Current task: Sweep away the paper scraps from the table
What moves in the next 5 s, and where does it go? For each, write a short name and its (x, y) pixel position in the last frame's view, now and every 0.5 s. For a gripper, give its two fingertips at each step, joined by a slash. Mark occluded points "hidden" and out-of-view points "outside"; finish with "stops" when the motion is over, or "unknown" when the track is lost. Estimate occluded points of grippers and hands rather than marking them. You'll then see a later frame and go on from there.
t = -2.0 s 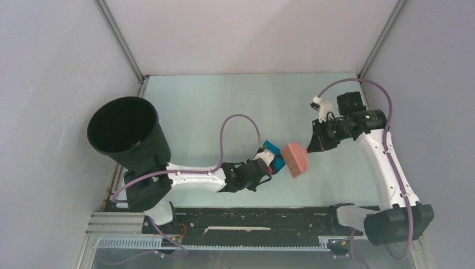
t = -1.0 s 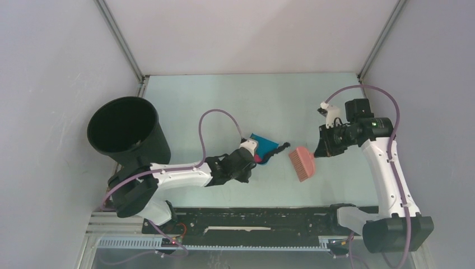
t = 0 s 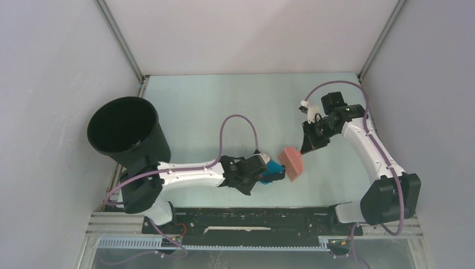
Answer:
blue dustpan: (266, 172) (264, 175) (247, 197) (269, 195) (278, 191) (280, 181) (266, 157) (225, 115) (176, 100) (140, 99) (132, 97)
pink hand brush: (293, 162) (296, 157) (303, 163) (289, 168) (288, 162) (301, 147) (315, 139) (297, 151) (293, 155) (292, 159) (290, 160)
black paper scrap: (275, 177) (280, 188) (280, 188) (287, 194) (293, 191) (297, 182) (284, 155) (240, 104) (186, 84) (140, 79) (135, 109)
magenta paper scrap: (260, 176) hidden (246, 198) (267, 197) (275, 194) (278, 186) (262, 166) (225, 124) (180, 111) (146, 110) hidden
green paper scrap: hidden hidden hidden hidden hidden hidden hidden hidden hidden (128, 106) (124, 118)
robot's left gripper: (247, 188)/(249, 190) (244, 190)/(246, 192) (221, 204)/(223, 207) (244, 201)/(245, 204) (253, 200)/(255, 202) (258, 194)/(260, 197) (252, 178)/(254, 180) (218, 144)/(221, 144) (182, 131)/(185, 130) (161, 125)/(163, 123) (158, 115)/(159, 113)
robot's right gripper: (303, 152)/(303, 152) (307, 147)/(307, 147) (312, 155)/(312, 154) (297, 159)/(297, 159) (300, 154)/(300, 154) (311, 138)/(311, 138) (326, 137)/(326, 137) (310, 146)/(310, 146) (307, 148)/(307, 148) (304, 151)/(305, 151) (303, 152)/(303, 152)

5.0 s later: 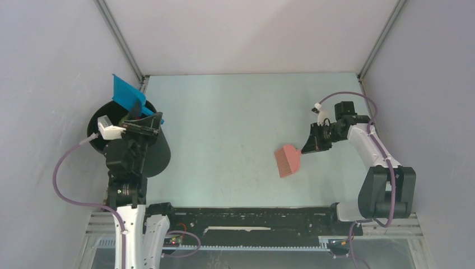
blue dustpan: (131, 97) (134, 97) (119, 105) (120, 98) (140, 90) (186, 102) (236, 128) (246, 157) (246, 163) stops
pink hand brush: (290, 160) (290, 160) (290, 160) (290, 160) (290, 160) (287, 163) (277, 173) (268, 187) stops
robot's left gripper: (159, 114)/(160, 113) (164, 109)/(162, 108) (151, 110)/(148, 110) (151, 110)/(148, 110) (162, 101)/(163, 100) (192, 134)/(194, 133) (223, 148)/(226, 149) (229, 173)/(231, 174) (225, 173)/(234, 179) (202, 127)/(224, 131) (188, 112)/(211, 111)
robot's right gripper: (303, 152)/(303, 152) (303, 152)/(303, 152) (303, 152)/(303, 152) (303, 152)/(303, 152) (303, 152)/(303, 152) (302, 152)/(302, 152) (291, 162)/(291, 162) (281, 172)/(282, 172) (284, 168)/(295, 166) (308, 129)/(325, 128) (317, 109)/(336, 109)

